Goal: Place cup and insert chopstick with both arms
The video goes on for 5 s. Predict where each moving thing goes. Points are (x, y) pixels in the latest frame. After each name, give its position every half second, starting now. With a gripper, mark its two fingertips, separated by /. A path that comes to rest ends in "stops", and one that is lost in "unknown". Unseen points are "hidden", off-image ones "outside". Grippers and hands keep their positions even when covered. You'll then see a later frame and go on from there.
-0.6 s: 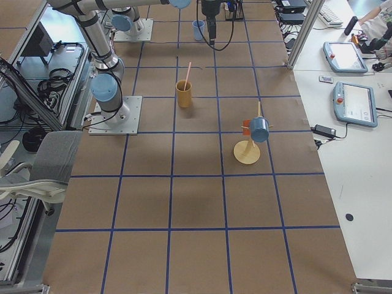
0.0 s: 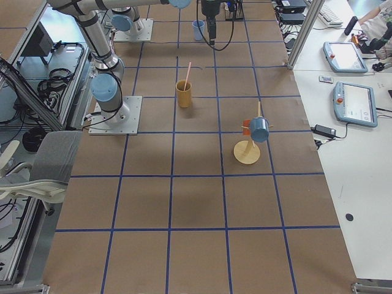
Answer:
light blue cup: (198, 31) (198, 31) (198, 31) hidden hidden hidden (210, 26) (214, 40) (218, 55) (218, 58) (218, 59)
left gripper: (212, 45)/(212, 42) (212, 46)/(212, 42) (211, 47)/(211, 43) (208, 51)/(206, 46) (204, 56)/(200, 50) (200, 61)/(193, 53) (195, 66)/(186, 59) (194, 67)/(186, 61) (193, 67)/(187, 64) stops
right gripper: outside outside outside outside outside (200, 24)/(200, 22) (210, 24)/(210, 22) (215, 37)/(215, 34) (218, 51)/(218, 49) (222, 39)/(222, 36) (226, 23)/(225, 20)

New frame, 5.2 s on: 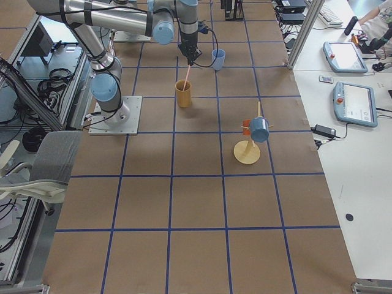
pink chopstick: (186, 82) (190, 68) (201, 54) (215, 40) (221, 38) (224, 38) (223, 45) (222, 50) stops
left gripper: (191, 65)/(190, 64) (196, 50)/(195, 49) (207, 36)/(206, 34) (222, 22)/(220, 21) (227, 21)/(225, 19) (229, 23)/(228, 21) (229, 30)/(227, 28) (228, 35)/(226, 32) (230, 34)/(226, 29) (226, 36)/(222, 31) (218, 40)/(216, 35)

